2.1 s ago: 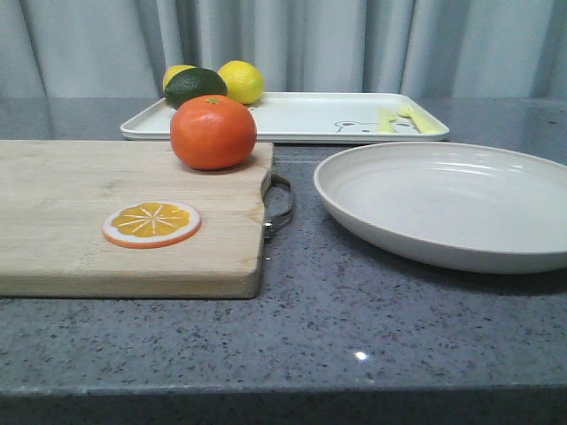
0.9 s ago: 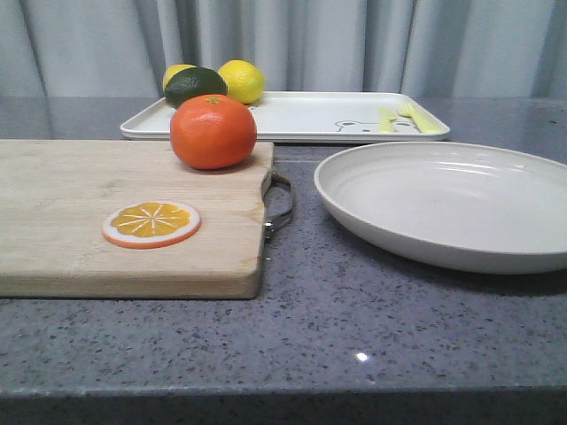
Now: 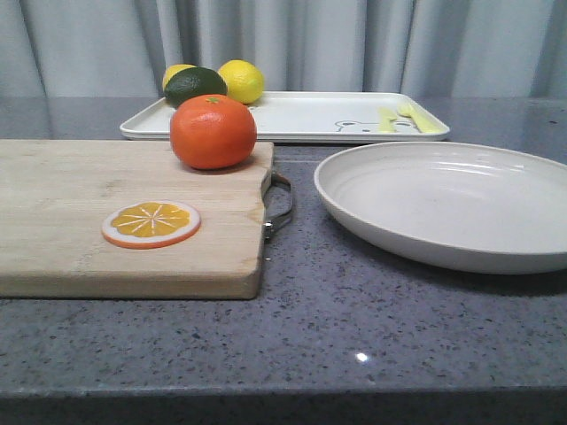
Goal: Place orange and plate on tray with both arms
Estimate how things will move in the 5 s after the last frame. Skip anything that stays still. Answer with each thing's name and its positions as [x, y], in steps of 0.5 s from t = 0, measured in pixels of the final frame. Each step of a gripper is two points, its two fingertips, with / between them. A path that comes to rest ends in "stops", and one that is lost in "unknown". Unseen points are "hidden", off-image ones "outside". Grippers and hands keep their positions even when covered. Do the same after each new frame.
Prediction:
whole orange: [214, 132] [214, 132] [214, 132] [214, 132] [214, 132] [214, 132] [214, 132] [214, 132] [211, 132] [310, 143] [408, 154]
robot's left gripper: outside outside outside outside [111, 26]/[175, 4] [180, 93]/[239, 69] [200, 107]/[260, 88] [193, 127]/[253, 113] [199, 142]/[247, 131] [282, 100]/[335, 84] [402, 157]/[472, 149]

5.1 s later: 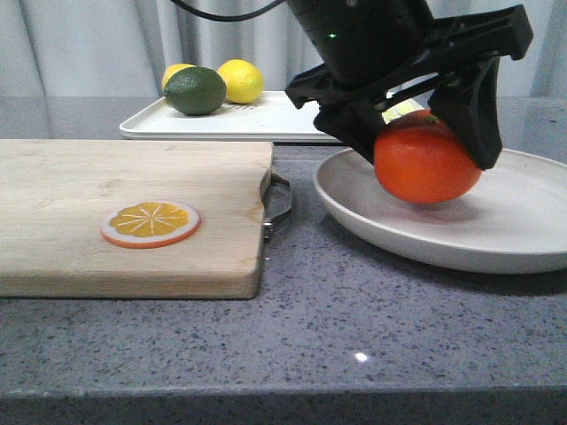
whole orange: [428, 157] [430, 163] [434, 171] [433, 171] [433, 171] [433, 171] [433, 171] [433, 171] [433, 171] [431, 171] [412, 148]
round white plate: [462, 206] [462, 206] [462, 206] [462, 206] [462, 206] [462, 206] [462, 206] [462, 206] [462, 206] [460, 206] [442, 183]
robot's left gripper: [406, 162]/[475, 155] [401, 165]/[482, 157] [396, 127]/[481, 112] [393, 4]/outside outside outside stops

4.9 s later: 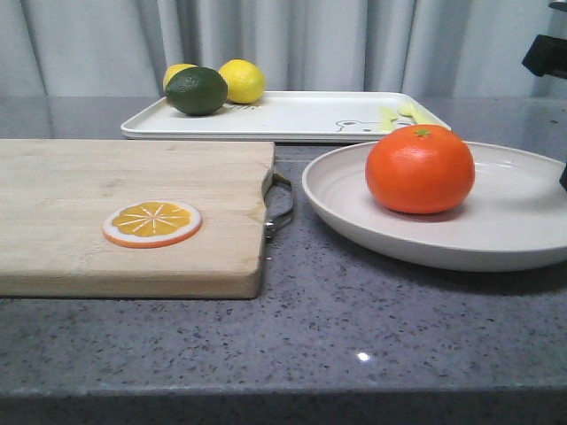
whole orange: [420, 169] [381, 63] [323, 35] [313, 54] [302, 73] [295, 87] [291, 95] stops
round white plate: [450, 205] [410, 95] [343, 59] [329, 75] [316, 91] [307, 102] [304, 109] stops
robot's right gripper: outside [521, 81]/[526, 83] [431, 52]/[434, 54] [386, 74]/[389, 75] [378, 100]/[381, 101] [377, 102]/[379, 104] [373, 85]/[384, 90] [397, 17]/[397, 17] outside outside outside

